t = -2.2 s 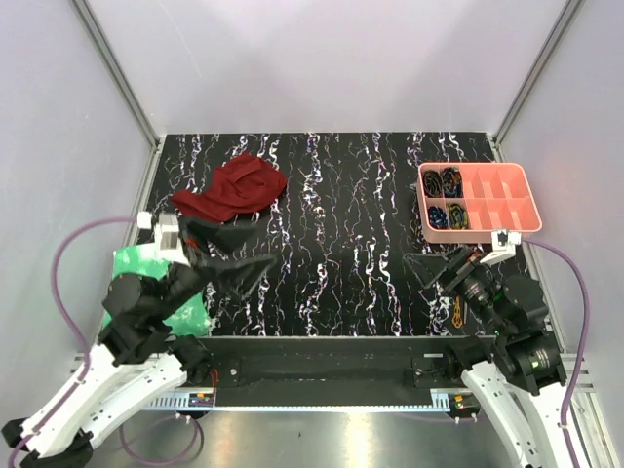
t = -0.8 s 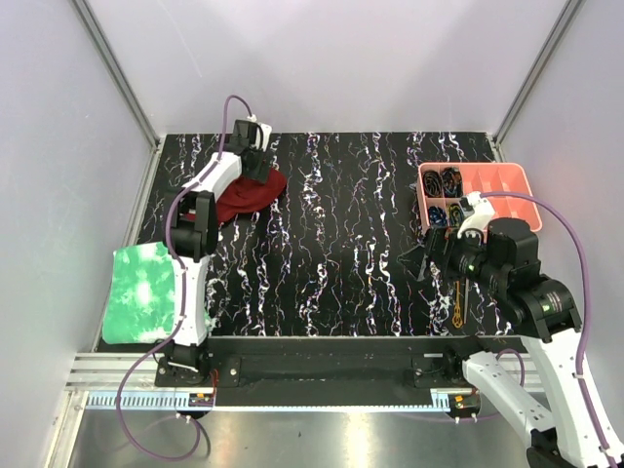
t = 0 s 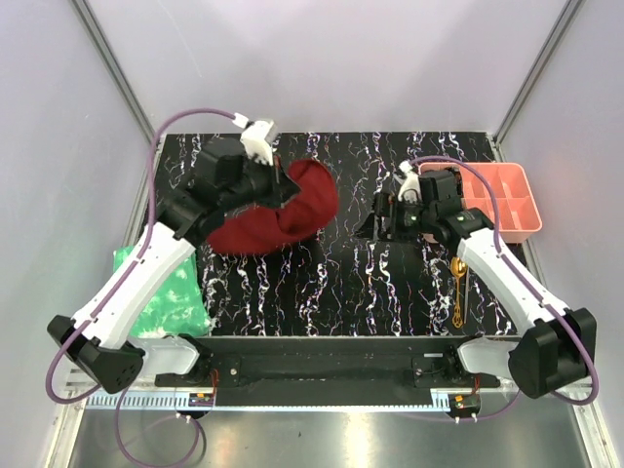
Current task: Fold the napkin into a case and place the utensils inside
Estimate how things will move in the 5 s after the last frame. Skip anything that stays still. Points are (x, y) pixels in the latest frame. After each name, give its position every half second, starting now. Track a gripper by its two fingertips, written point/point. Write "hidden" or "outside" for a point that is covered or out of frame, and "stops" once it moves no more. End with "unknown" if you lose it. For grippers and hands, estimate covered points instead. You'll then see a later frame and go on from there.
dark red napkin: (275, 214) (307, 238) (320, 220) (339, 238) (323, 243) (297, 248) (297, 251) (297, 250) (296, 248) (295, 243) (295, 238)
left gripper: (298, 187)/(300, 190) (312, 191)/(314, 194) (296, 182)/(298, 185) (252, 204)/(255, 207) (232, 191)/(238, 192) (214, 189)/(231, 191) (252, 245)/(258, 251) (262, 267)/(266, 270) (260, 273)/(263, 277) stops
right gripper: (354, 234)/(374, 241) (329, 230)/(358, 240) (349, 212)/(368, 221) (371, 208)/(377, 211) (353, 187)/(370, 190) (342, 200)/(363, 203) (298, 221)/(319, 216) (290, 235)/(308, 229) (294, 232)/(306, 227) (296, 223)/(305, 219) (297, 214)/(305, 210)

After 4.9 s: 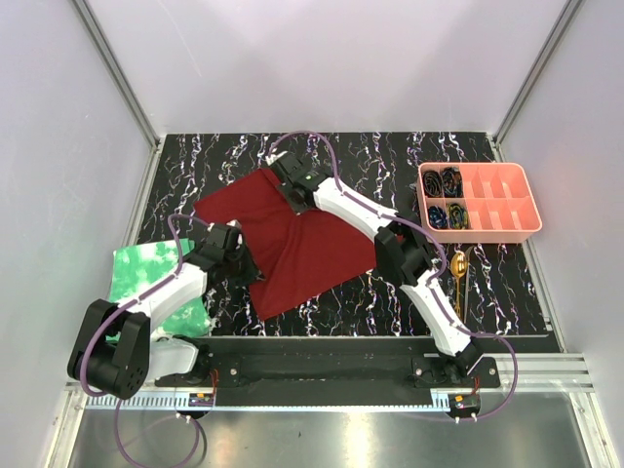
dark red napkin: (295, 238) (295, 238) (300, 231) (302, 231) (306, 230) (311, 224) stops
left gripper: (261, 276)/(264, 280) (265, 273)/(268, 277) (264, 275)/(267, 279) (270, 254)/(273, 258) (276, 278)/(279, 280) (264, 270)/(268, 271) (257, 266)/(253, 269) (255, 271)/(236, 284) (248, 278)/(232, 296) stops
right gripper: (296, 214)/(304, 210) (300, 213)/(308, 210) (315, 161)/(322, 160) (327, 176)/(346, 172) (331, 178)/(354, 176) (346, 178)/(369, 177) (358, 184)/(386, 185) (375, 218)/(408, 222) (400, 260)/(424, 267) (402, 258)/(425, 270) (405, 259)/(421, 270)

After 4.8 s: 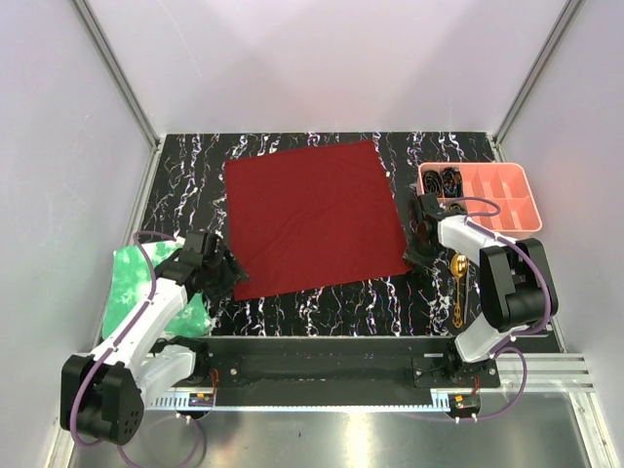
dark red napkin: (315, 220) (315, 221) (315, 221) (315, 221) (315, 221) (315, 221) (315, 221) (315, 221) (315, 219) (312, 220) (307, 249)
left gripper: (250, 279)/(232, 296) (249, 285)/(228, 301) (245, 287)/(223, 305) (247, 283)/(224, 302) (246, 280)/(226, 298) (249, 283)/(228, 300) (251, 284)/(229, 300) (252, 281)/(233, 296) (244, 273)/(235, 282) (219, 231)/(216, 236) (167, 190)/(166, 194)
right gripper: (405, 258)/(423, 270) (407, 259)/(419, 271) (407, 259)/(417, 271) (407, 259)/(417, 271) (407, 259)/(415, 270) (407, 259)/(414, 269) (407, 259)/(413, 268) (406, 260)/(412, 268) (405, 257)/(409, 263) (411, 222)/(414, 226) (445, 195)/(448, 199)

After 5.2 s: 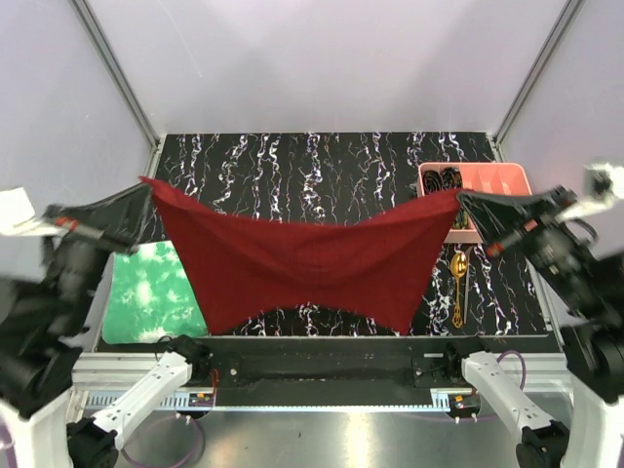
dark red napkin: (305, 261) (314, 276) (314, 265) (314, 260) (313, 256) (312, 255) (313, 272) (313, 275) stops
left gripper: (151, 184)/(150, 188) (223, 185)/(219, 189) (237, 178)/(233, 182) (236, 173)/(232, 177) (235, 174)/(231, 178) (233, 187)/(229, 191) (222, 249)/(219, 253) (224, 278)/(221, 281) (222, 288)/(219, 292) (221, 299)/(218, 303) (224, 291)/(218, 305)
right gripper: (458, 194)/(460, 198) (408, 181)/(412, 185) (395, 177)/(399, 180) (398, 167)/(402, 170) (395, 169)/(399, 172) (391, 183)/(395, 186) (398, 243)/(400, 247) (396, 272)/(399, 275) (403, 283)/(406, 287) (406, 294)/(408, 298) (403, 298)/(408, 302)

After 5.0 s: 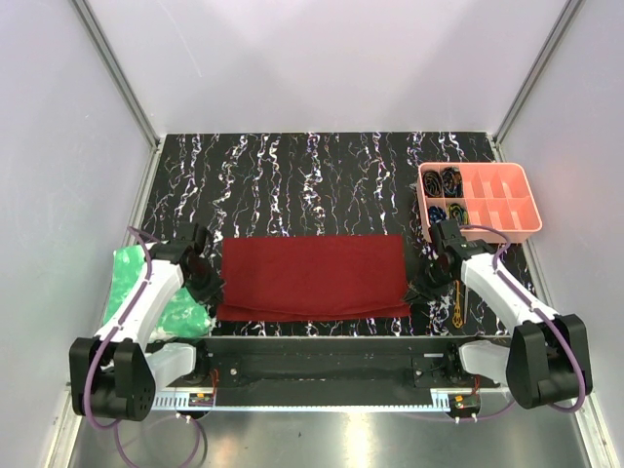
dark red napkin: (313, 278) (313, 278) (313, 278) (313, 278) (313, 278) (313, 277) (314, 274) (317, 264) stops
left gripper: (224, 292)/(218, 304) (226, 290)/(218, 308) (227, 290)/(218, 312) (227, 281)/(205, 302) (231, 274)/(213, 288) (234, 261)/(224, 269) (235, 247)/(231, 251) (233, 230)/(228, 235) (280, 239)/(262, 244) (282, 257)/(263, 264) (289, 263)/(271, 268)
right gripper: (403, 297)/(408, 301) (402, 301)/(409, 304) (403, 301)/(411, 305) (399, 290)/(419, 307) (395, 277)/(417, 295) (393, 250)/(406, 260) (391, 228)/(398, 233) (388, 215)/(396, 220) (393, 251)/(423, 254) (385, 261)/(416, 262) (386, 257)/(408, 259)

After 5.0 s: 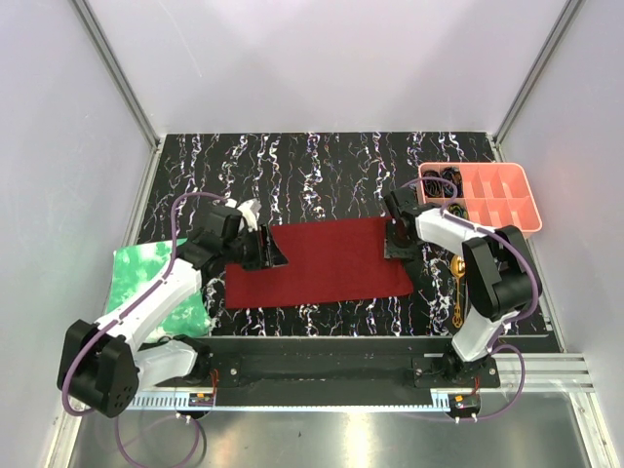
dark red napkin: (316, 263) (316, 262) (314, 262) (312, 262) (309, 261) (303, 261) (302, 260) stops
left gripper: (288, 262)/(269, 268) (301, 265)/(286, 268) (293, 271)/(281, 274) (285, 277)/(276, 279) (278, 282)/(272, 285) (275, 282)/(269, 285) (271, 281)/(265, 284) stops
right gripper: (386, 257)/(409, 259) (389, 253)/(402, 254) (367, 248)/(378, 250) (344, 243)/(355, 245) (321, 239)/(331, 241) (297, 246)/(306, 247) (289, 248)/(298, 248) (283, 249)/(292, 250) (276, 251)/(286, 252) (272, 254)/(282, 254) (270, 254)/(280, 254)

